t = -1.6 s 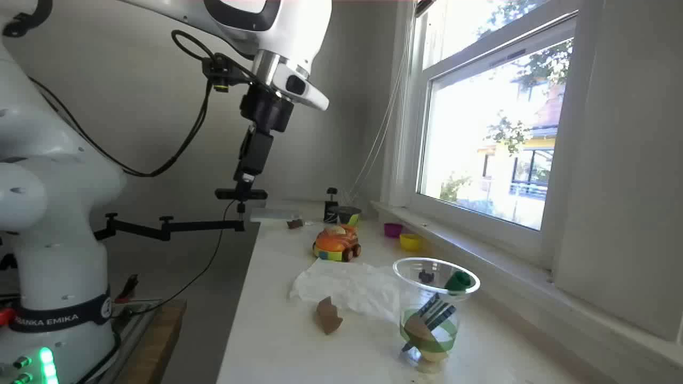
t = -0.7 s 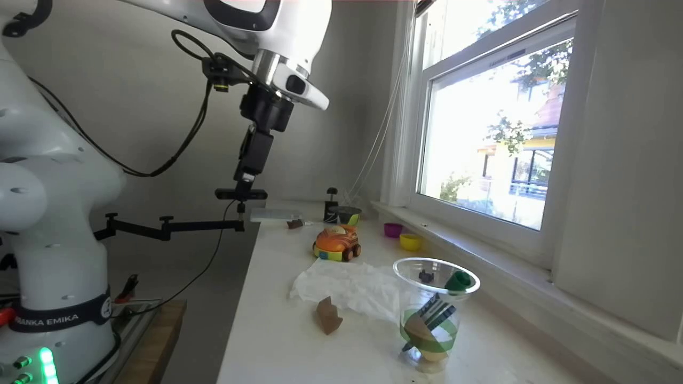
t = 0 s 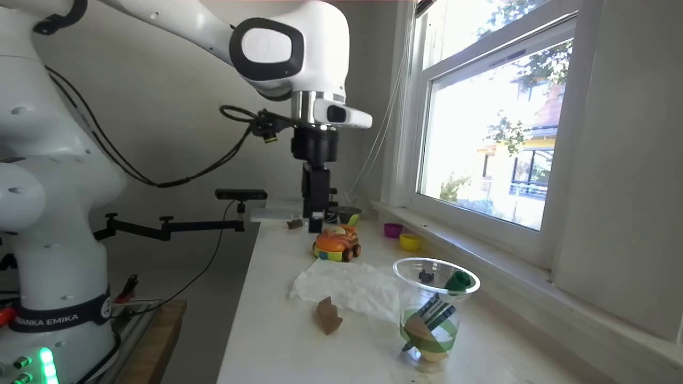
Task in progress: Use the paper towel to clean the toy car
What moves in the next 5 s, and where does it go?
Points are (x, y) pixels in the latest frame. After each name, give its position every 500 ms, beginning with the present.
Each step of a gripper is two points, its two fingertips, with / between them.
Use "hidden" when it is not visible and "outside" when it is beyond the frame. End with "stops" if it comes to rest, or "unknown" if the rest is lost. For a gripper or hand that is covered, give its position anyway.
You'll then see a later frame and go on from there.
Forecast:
white paper towel: (351, 289) (351, 289) (351, 289) (351, 289) (354, 288) (358, 285) (372, 244) (357, 222) (329, 223) (311, 233) (309, 236)
gripper: (315, 233)/(310, 220) (354, 272)/(349, 255) (358, 286)/(356, 267) (355, 289)/(356, 275) (355, 286)/(356, 283) (363, 277)/(363, 276) (377, 234)/(377, 233) (360, 200)/(360, 200) (329, 209)/(329, 209) (312, 219)/(312, 219) (312, 223)/(312, 223)

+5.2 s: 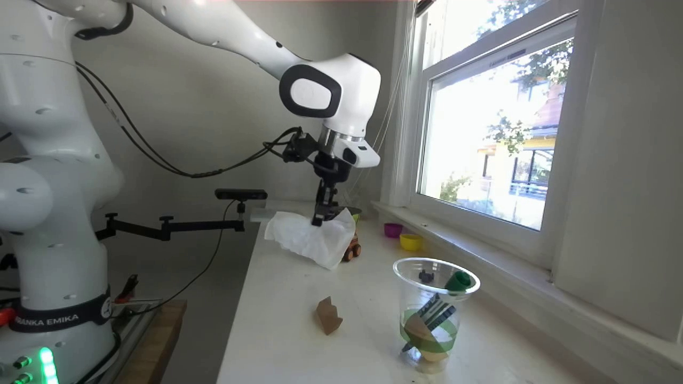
white paper towel: (313, 237) (332, 245) (343, 248) (338, 238) (335, 230) (336, 238) (337, 246) (329, 244) (316, 234) (314, 233) (325, 244)
gripper: (316, 226)/(316, 225) (337, 232)/(337, 232) (349, 240)/(349, 240) (344, 228)/(344, 227) (330, 217)/(330, 216) (333, 231)/(333, 230) (343, 244)/(343, 244) (331, 232)/(331, 231) (315, 215)/(315, 215) (314, 220)/(314, 220) (327, 238)/(327, 237)

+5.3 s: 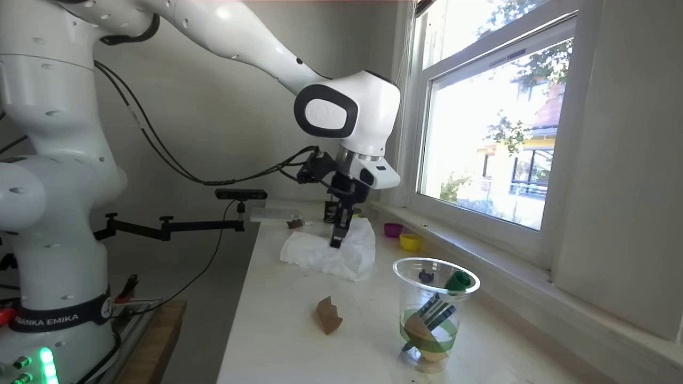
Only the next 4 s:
white paper towel: (332, 252) (326, 243) (324, 238) (340, 250) (364, 268) (372, 275) stops
gripper: (334, 247)/(334, 247) (331, 240)/(331, 240) (326, 225)/(326, 225) (342, 239)/(342, 239) (370, 255)/(369, 255) (371, 267)/(371, 266) (375, 271)/(367, 260) (348, 230)/(337, 216) (367, 206)/(348, 197)

